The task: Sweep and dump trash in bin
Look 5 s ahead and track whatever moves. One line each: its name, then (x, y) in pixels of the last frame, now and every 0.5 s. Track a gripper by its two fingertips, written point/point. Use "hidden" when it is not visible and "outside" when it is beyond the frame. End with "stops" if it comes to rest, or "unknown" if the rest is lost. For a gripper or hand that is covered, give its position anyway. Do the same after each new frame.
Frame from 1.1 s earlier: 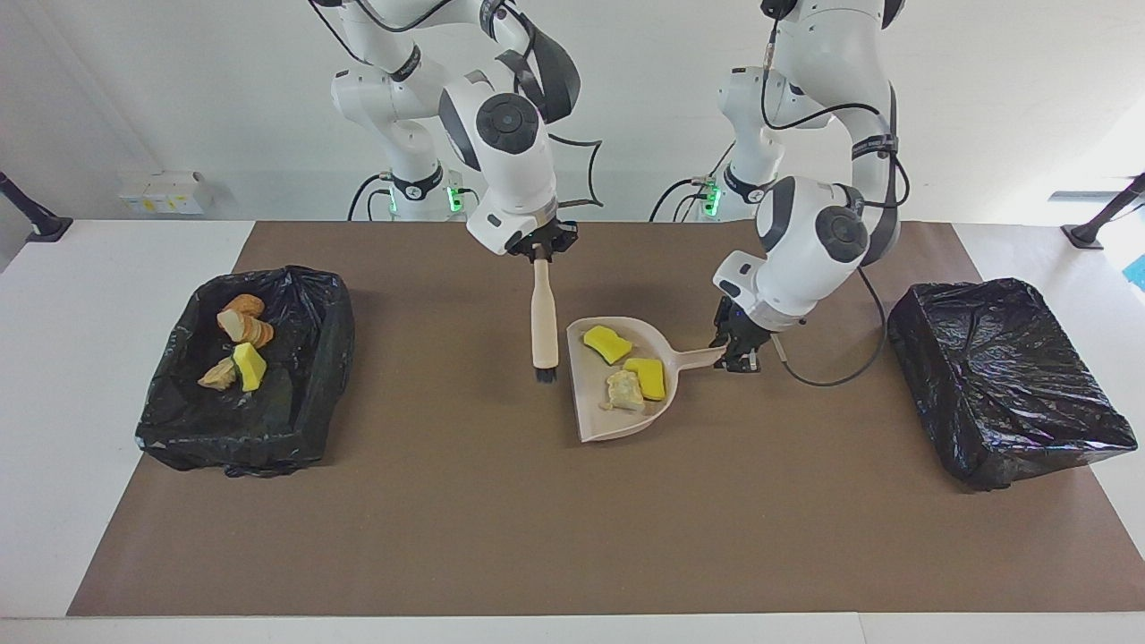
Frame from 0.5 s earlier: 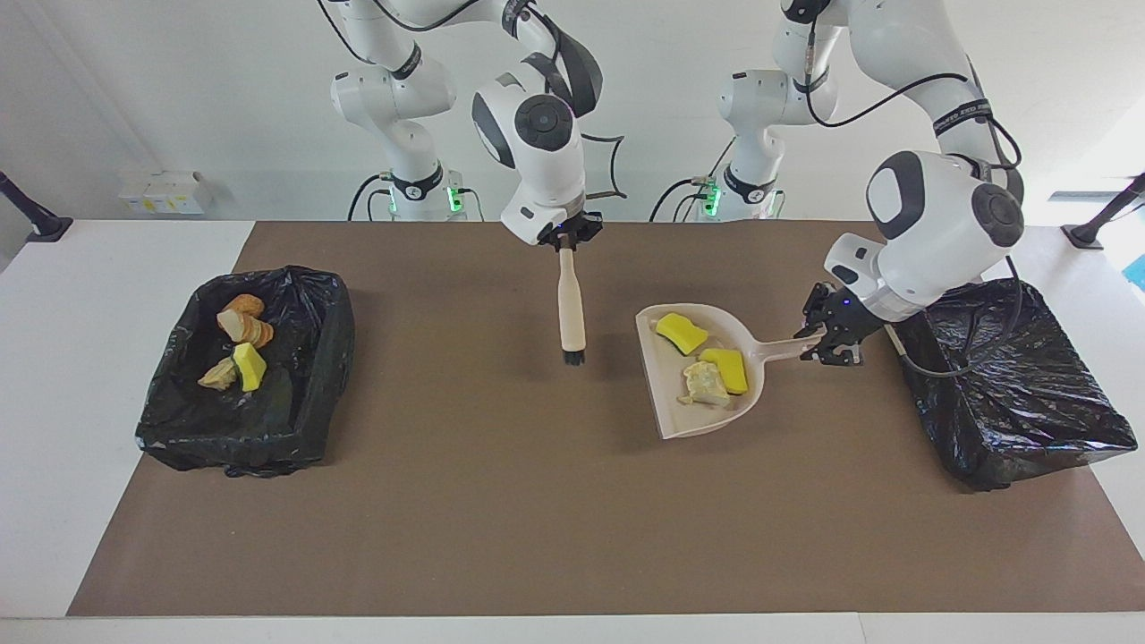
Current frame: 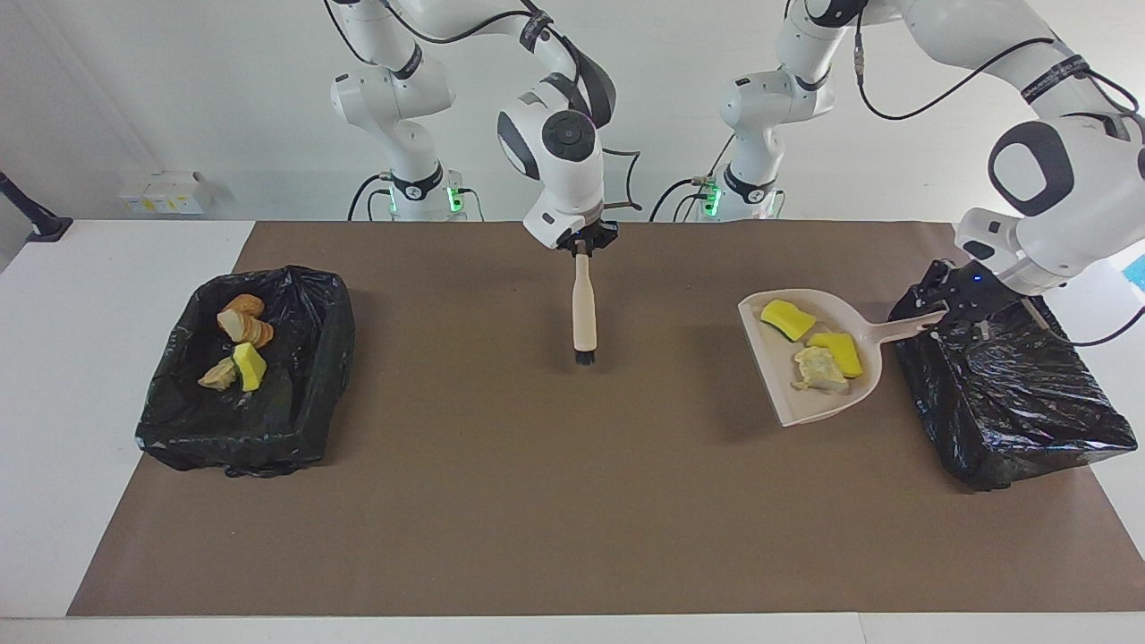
beige dustpan: (814, 352) (923, 341) (1012, 336) (1070, 337) (1102, 319) (1093, 304) (997, 311) (848, 329) (720, 351) (625, 386) (589, 422)
yellow sponge piece: (787, 318) (888, 309) (969, 307) (1017, 310) (1031, 317) (1032, 333) hidden (1032, 333) stops
yellow sponge piece: (836, 352) (948, 335) (1037, 326) (1069, 339) (1029, 365) stops
tan food scrap: (818, 368) (930, 353) (1005, 349) (1001, 363) (973, 377) stops
robot's left gripper: (918, 319)/(926, 336) (1029, 290)/(1041, 306) (1123, 269)/(1138, 284) outside outside outside (1117, 228)/(1130, 246) (941, 250)/(956, 265) (781, 262)/(797, 274) (669, 288)/(687, 296) (603, 339)/(621, 345)
robot's right gripper: (575, 255)/(588, 254) (575, 256)/(587, 256) (575, 262)/(587, 262) (567, 267)/(597, 264) (537, 289)/(584, 286) (485, 316)/(536, 319) (448, 309)/(505, 310) (395, 312)/(456, 309) (286, 265)/(354, 264) (228, 243)/(295, 246) (230, 242)/(296, 245)

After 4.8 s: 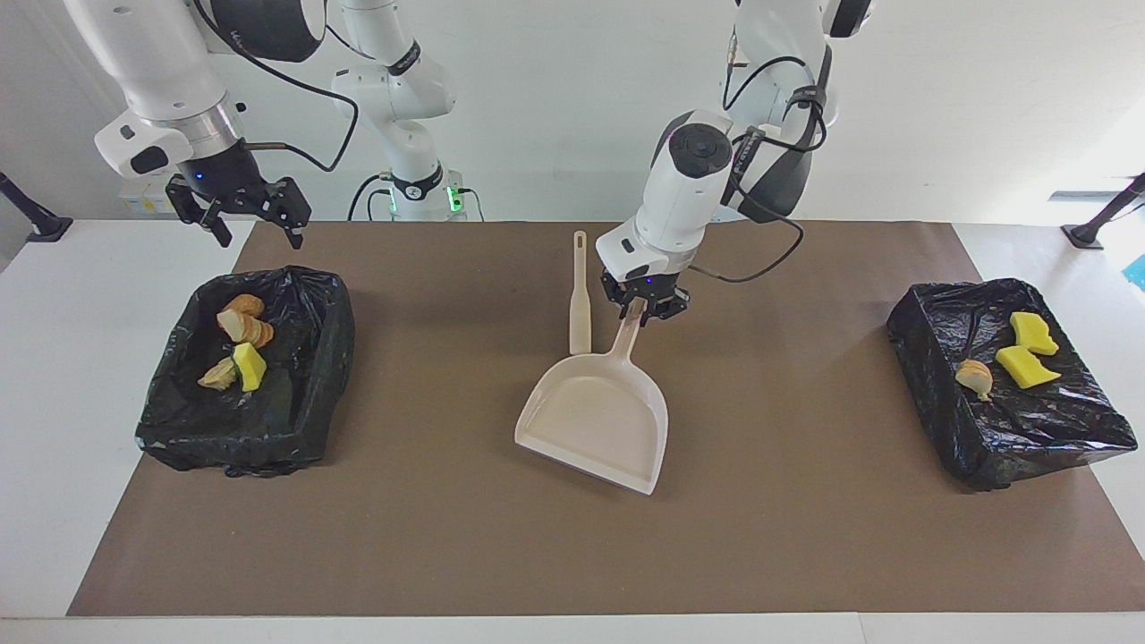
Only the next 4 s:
beige dustpan: (596, 413) (581, 430) (572, 429) stops
robot's left gripper: (625, 316)/(643, 322) (592, 348)/(609, 353) (572, 338)/(592, 341) (601, 349)/(651, 352) (680, 358)/(734, 362) (798, 356)/(855, 366) (866, 290)/(930, 296) (888, 237)/(950, 240) (884, 237)/(946, 240)
robot's right gripper: (229, 243)/(295, 245) (231, 242)/(297, 244) (237, 229)/(302, 230) (247, 229)/(312, 229) stops

